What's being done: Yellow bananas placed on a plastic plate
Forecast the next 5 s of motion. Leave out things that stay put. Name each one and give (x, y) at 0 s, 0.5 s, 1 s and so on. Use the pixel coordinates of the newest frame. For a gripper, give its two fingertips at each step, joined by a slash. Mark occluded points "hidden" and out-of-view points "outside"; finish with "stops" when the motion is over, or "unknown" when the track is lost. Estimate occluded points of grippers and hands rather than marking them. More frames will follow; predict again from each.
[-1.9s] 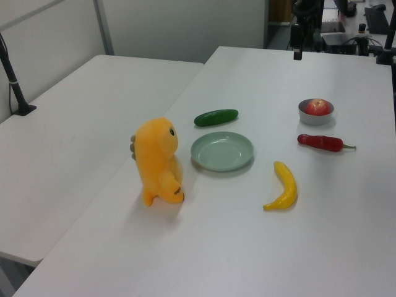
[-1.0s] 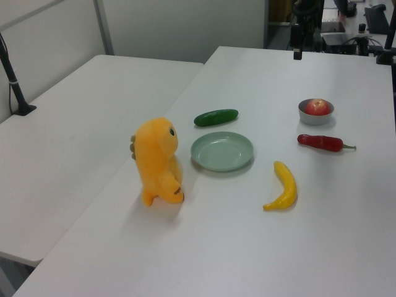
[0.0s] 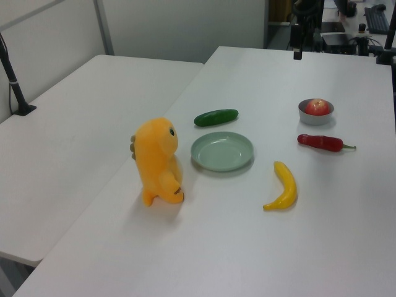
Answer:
gripper: (308, 47)/(297, 59) (308, 47)/(297, 59) (307, 47)/(298, 60) (306, 47)/(299, 60) (302, 56)/(294, 69) (298, 80)/(282, 94) (300, 104)/(275, 115) (303, 146)/(276, 155) (304, 172)/(275, 178) (301, 180)/(276, 186) (294, 185)/(283, 187)

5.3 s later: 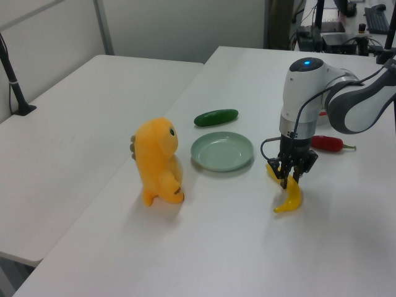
yellow banana: (289, 189) (284, 169) (284, 134) (286, 101) (286, 79) (263, 88) (237, 110) (224, 130) (220, 143) (220, 146) (220, 146)
gripper: (293, 185)/(283, 187) (286, 166)/(276, 169) (286, 131)/(278, 135) (288, 95)/(283, 101) (289, 78)/(287, 82) (263, 82)/(261, 86) (234, 109)/(232, 114) (220, 128)/(218, 133) (220, 137)/(218, 142) (222, 129)/(216, 143) (220, 113)/(214, 126)

